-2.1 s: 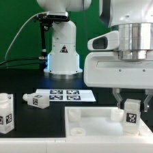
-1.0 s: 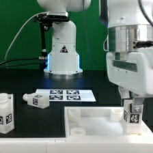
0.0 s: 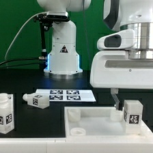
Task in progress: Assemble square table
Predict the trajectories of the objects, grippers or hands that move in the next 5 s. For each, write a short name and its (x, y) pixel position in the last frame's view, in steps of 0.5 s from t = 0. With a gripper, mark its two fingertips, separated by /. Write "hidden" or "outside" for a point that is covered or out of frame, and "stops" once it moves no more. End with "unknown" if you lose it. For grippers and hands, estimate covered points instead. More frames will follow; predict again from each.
gripper: (123, 109)/outside (129, 110)/(145, 111) (128, 109)/(139, 112) (130, 108)/(137, 112) (122, 108)/(146, 113) (118, 109)/(151, 112) (119, 110)/(148, 110) (127, 112)/(149, 111) (127, 111)/(142, 113) (124, 111)/(136, 114) (127, 110)/(132, 115)

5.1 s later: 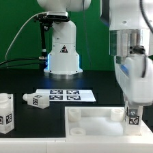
gripper: (130, 110)/(132, 115) (131, 110)/(129, 114) (134, 99)/(133, 105) (134, 91)/(134, 97) (129, 90)/(132, 96) (108, 82)/(123, 85) (89, 89)/(109, 93) (83, 92)/(109, 94) (67, 95)/(94, 97) (62, 98)/(87, 96) (58, 99)/(79, 95)

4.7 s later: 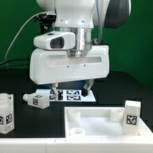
white tagged table leg: (37, 101) (37, 101) (37, 101) (37, 101) (37, 101) (37, 101) (37, 101) (37, 101) (37, 101) (39, 100) (42, 95)
gripper: (60, 99)/(82, 95) (54, 100)/(75, 96) (56, 99)/(77, 96) (49, 95)/(69, 91) (43, 95)/(63, 92) (42, 97)/(61, 93) (42, 97)/(61, 94) (36, 97)/(55, 95) (34, 100)/(53, 97) (37, 101)/(51, 99) (43, 96)/(51, 95)

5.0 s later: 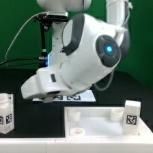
white tagged table leg: (42, 95) (53, 85) (62, 79) (66, 80) (79, 75) (79, 86) (83, 87) (74, 87) (72, 89) (76, 92) (74, 97)
gripper: (43, 96)/(51, 95) (51, 89)/(60, 88) (61, 78)/(72, 77) (60, 79)/(71, 79) (68, 68)/(81, 68) (75, 80)/(89, 80) (75, 76)/(88, 76) (61, 74)/(75, 75) (63, 77)/(77, 78) (73, 78)/(88, 79) (64, 83)/(79, 84)

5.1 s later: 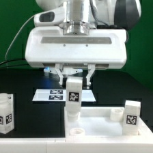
white tagged table leg: (74, 98) (78, 109) (77, 115) (76, 116) (99, 111) (94, 118) (87, 120) stops
gripper: (67, 87)/(81, 87) (71, 97)/(86, 98) (71, 105)/(85, 106) (69, 106)/(84, 107) (62, 107)/(92, 109) (62, 108)/(95, 109) (73, 100)/(104, 98) (78, 107)/(104, 107) (79, 109)/(105, 109) (78, 114)/(103, 116) (79, 118)/(104, 119)

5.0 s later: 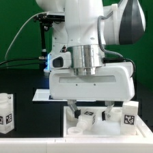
white tagged table leg: (87, 120) (95, 122) (99, 123) (99, 123) (99, 123) (98, 123) (96, 122) (93, 113) (90, 103) (81, 101) (76, 100)
gripper: (79, 118)/(104, 119) (89, 118)/(93, 118) (92, 118)/(92, 118) (98, 111)/(104, 111) (85, 115)/(111, 115) (83, 123)/(110, 124) (91, 124)/(101, 124) (87, 104)/(98, 104) (87, 105)/(98, 106) (77, 102)/(85, 103) (74, 102)/(83, 103)

